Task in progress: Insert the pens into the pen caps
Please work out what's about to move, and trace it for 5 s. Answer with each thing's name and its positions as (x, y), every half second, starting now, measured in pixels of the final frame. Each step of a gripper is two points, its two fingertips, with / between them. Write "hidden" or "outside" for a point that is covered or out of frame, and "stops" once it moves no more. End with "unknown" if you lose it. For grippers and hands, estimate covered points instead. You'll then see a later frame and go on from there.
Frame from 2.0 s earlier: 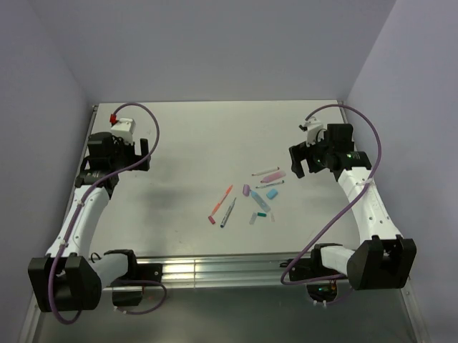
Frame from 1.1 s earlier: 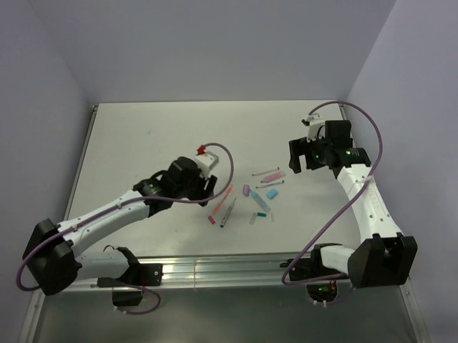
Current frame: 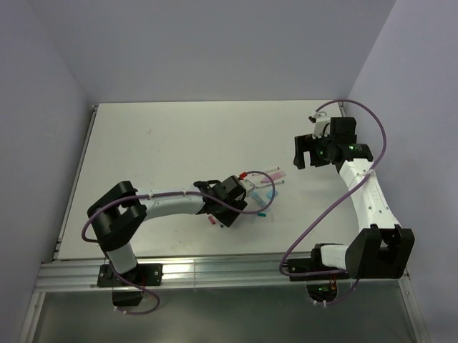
white pen with blue end: (228, 213) (230, 214) (233, 211) (217, 193) (202, 174) (196, 166) (196, 166) (197, 167) (197, 167) (191, 164) (188, 150)
clear pen cap: (253, 218) (253, 218) (253, 218) hidden hidden hidden hidden hidden hidden hidden (224, 110)
robot's left gripper: (222, 214)/(231, 222) (227, 215)/(232, 219) (232, 215)/(232, 215) (220, 163)/(220, 163) (196, 177)/(196, 177) (193, 171)/(193, 171) (195, 172)/(195, 172) (195, 172)/(195, 172) (195, 173)/(195, 173) (190, 169)/(190, 169) (186, 158)/(186, 158)
robot's right gripper: (295, 162)/(317, 158) (296, 162)/(318, 157) (298, 162)/(319, 156) (291, 164)/(305, 146) (263, 219)/(253, 197) (256, 224)/(248, 216) (255, 220)/(247, 214) (255, 221)/(249, 217) (251, 219)/(251, 219) (227, 183)/(227, 183) (225, 116)/(225, 116)

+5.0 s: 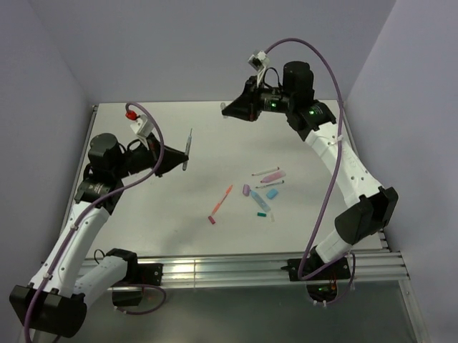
white pen with blue end: (188, 149) (193, 145) (199, 149) (199, 152) (198, 151) (197, 149) (196, 149) (196, 148) (195, 146) (194, 142) (193, 140)
clear pen cap: (224, 110) (216, 99) (205, 105) (200, 111) (199, 113) (199, 116) (199, 115) (199, 117) (197, 119) (195, 120) (193, 120)
robot's left gripper: (187, 155)/(187, 155) (193, 150)/(193, 150) (199, 157)/(199, 158) (199, 159)/(199, 159) (197, 157)/(197, 157) (196, 155)/(196, 155) (195, 155)/(195, 155) (195, 155)/(195, 155) (195, 150)/(195, 150) (194, 146)/(194, 146) (193, 146)/(193, 146)
robot's right gripper: (223, 111)/(223, 111) (218, 94)/(218, 93) (201, 107)/(201, 107) (198, 112)/(198, 112) (197, 112)/(197, 112) (198, 116)/(198, 115) (198, 115)/(198, 115) (197, 118)/(197, 118) (195, 121)/(195, 120) (192, 121)/(192, 120) (191, 121)/(191, 121)

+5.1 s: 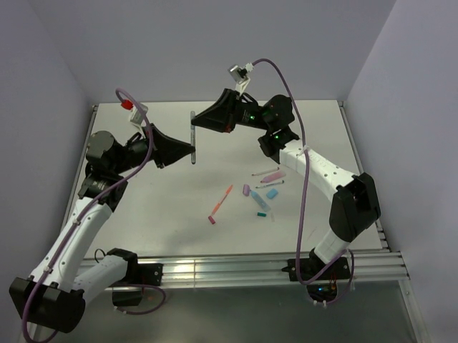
white pen with blue end: (193, 140) (194, 144) (196, 147) (196, 149) (195, 150) (196, 152) (197, 154) (197, 156) (195, 159) (196, 168) (203, 225)
clear pen cap: (193, 120) (195, 124) (197, 128) (197, 130) (195, 131) (195, 132) (197, 134) (198, 137) (197, 139) (196, 142) (197, 156)
robot's left gripper: (193, 146)/(193, 146) (193, 148)/(193, 148) (196, 153)/(196, 153) (196, 156)/(196, 156) (196, 156)/(196, 156) (197, 158)/(197, 158) (198, 158)/(198, 158) (195, 160)/(195, 160) (194, 162)/(194, 162) (194, 164)/(194, 163) (190, 157)/(191, 156)
robot's right gripper: (191, 122)/(191, 121) (195, 122)/(193, 117) (196, 121)/(191, 114) (188, 121)/(188, 121) (187, 122)/(187, 121) (187, 124)/(187, 124) (190, 125)/(190, 125) (192, 130)/(192, 130) (191, 132)/(191, 132) (190, 133)/(190, 134) (188, 150)/(188, 150)

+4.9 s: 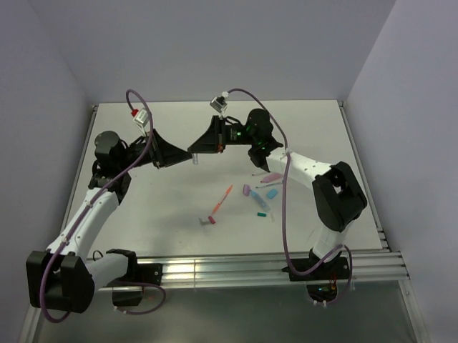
white pen with blue end: (204, 222) (198, 241) hidden hidden hidden hidden hidden (227, 181) (230, 175) (232, 170) (231, 170)
clear pen cap: (195, 157) (213, 146) (230, 145) (241, 145) (252, 146) (253, 146) (252, 149) (246, 148) (241, 144) (238, 142) (237, 142)
robot's left gripper: (190, 155)/(191, 154) (180, 165)/(184, 171) (191, 218)/(184, 226) (210, 233)/(201, 235) (206, 231)/(197, 232) (203, 233)/(198, 234) (212, 230)/(212, 231) (221, 191)/(221, 191) (227, 174)/(227, 174) (231, 181)/(231, 181) (229, 181)/(229, 181)
robot's right gripper: (188, 150)/(188, 150) (207, 139)/(207, 139) (239, 130)/(239, 130) (246, 134)/(246, 134) (248, 137)/(249, 137) (248, 138)/(249, 138) (249, 141)/(249, 141) (241, 138)/(242, 138) (234, 136)/(235, 136) stops

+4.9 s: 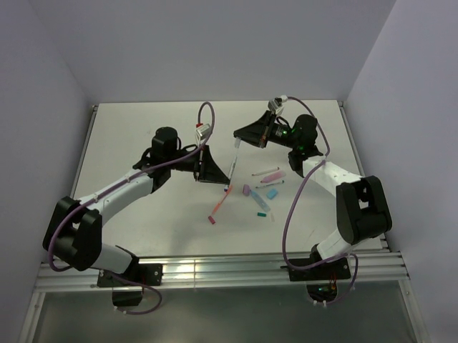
white pen with blue end: (231, 170) (231, 170) (230, 169) (228, 168) (226, 167) (224, 170) (223, 174) (223, 174) (223, 174) (223, 172) (220, 164)
clear pen cap: (238, 141) (236, 144) (235, 147) (232, 150) (229, 152) (226, 156) (225, 160) (225, 159) (225, 159) (225, 157) (222, 148)
robot's left gripper: (229, 181)/(229, 181) (228, 181)/(228, 181) (228, 180)/(228, 180) (225, 176)/(225, 176) (224, 176)/(224, 176) (221, 177)/(222, 174) (219, 180)/(221, 174) (223, 189)/(224, 183) (225, 189)/(226, 184) (227, 191)/(228, 190) (225, 185)/(225, 185)
robot's right gripper: (234, 132)/(234, 133) (234, 132)/(234, 133) (233, 135)/(233, 135) (228, 142)/(228, 143) (223, 146)/(223, 147) (221, 151)/(221, 152) (221, 154)/(221, 155) (221, 153)/(221, 154) (221, 152)/(221, 153) (221, 151)/(221, 152) (219, 137)/(219, 137)

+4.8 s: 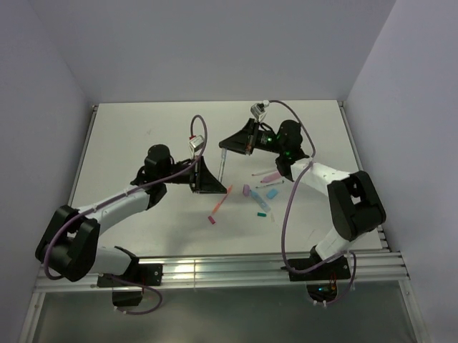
white pen with blue end: (222, 167) (215, 156) (210, 151) (204, 144) (200, 140) (200, 137) (213, 136) (276, 144) (309, 149) (316, 152) (317, 153)
clear pen cap: (224, 152) (218, 139) (211, 134) (204, 128) (199, 123) (199, 121) (212, 119) (274, 130) hidden hidden hidden
robot's left gripper: (226, 190)/(226, 189) (218, 178)/(219, 178) (215, 173)/(215, 173) (211, 169)/(211, 169) (209, 163)/(209, 163) (209, 161)/(209, 161) (206, 158)/(212, 158) (184, 140)/(200, 142) (182, 143)/(198, 145) stops
robot's right gripper: (219, 144)/(219, 145) (214, 131)/(214, 131) (206, 126)/(206, 125) (202, 132)/(203, 131) (202, 139)/(203, 139) (197, 143)/(198, 143) (211, 136)/(211, 136) (285, 138)/(285, 138) (317, 160)/(317, 160) (319, 158)/(320, 158) (314, 159)/(320, 159)

